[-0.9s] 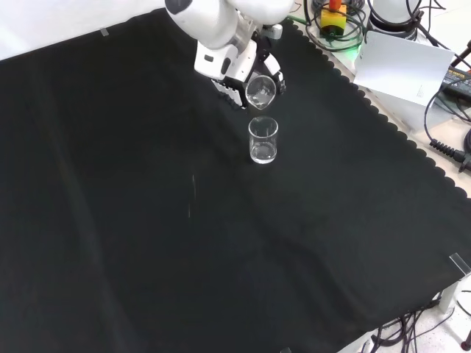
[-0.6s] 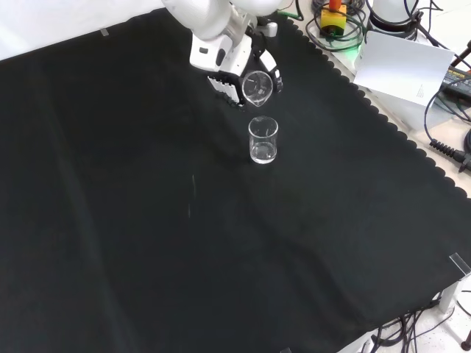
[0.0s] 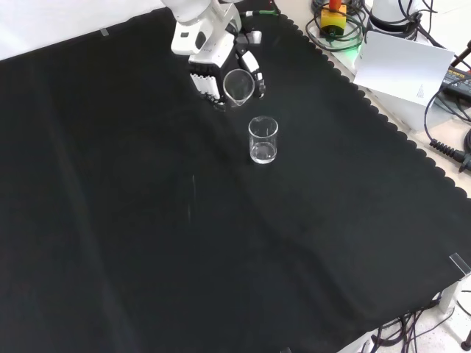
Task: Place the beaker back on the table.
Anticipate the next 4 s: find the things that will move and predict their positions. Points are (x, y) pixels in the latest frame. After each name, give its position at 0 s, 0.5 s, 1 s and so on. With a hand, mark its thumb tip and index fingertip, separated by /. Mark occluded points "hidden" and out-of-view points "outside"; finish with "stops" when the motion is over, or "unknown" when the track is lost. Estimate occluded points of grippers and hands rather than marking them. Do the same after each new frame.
clear glass beaker: (238, 88) (222, 104) (208, 125) (207, 139) (205, 151) (201, 153) (199, 155) (197, 158) (194, 162)
five-fingered robot hand: (260, 96)/(223, 106) (245, 112)/(208, 121) (231, 131)/(197, 143) (231, 144)/(197, 157) (230, 155)/(196, 168) (225, 158)/(191, 170) (224, 159)/(189, 171) (222, 158)/(183, 172) (219, 155)/(169, 172)

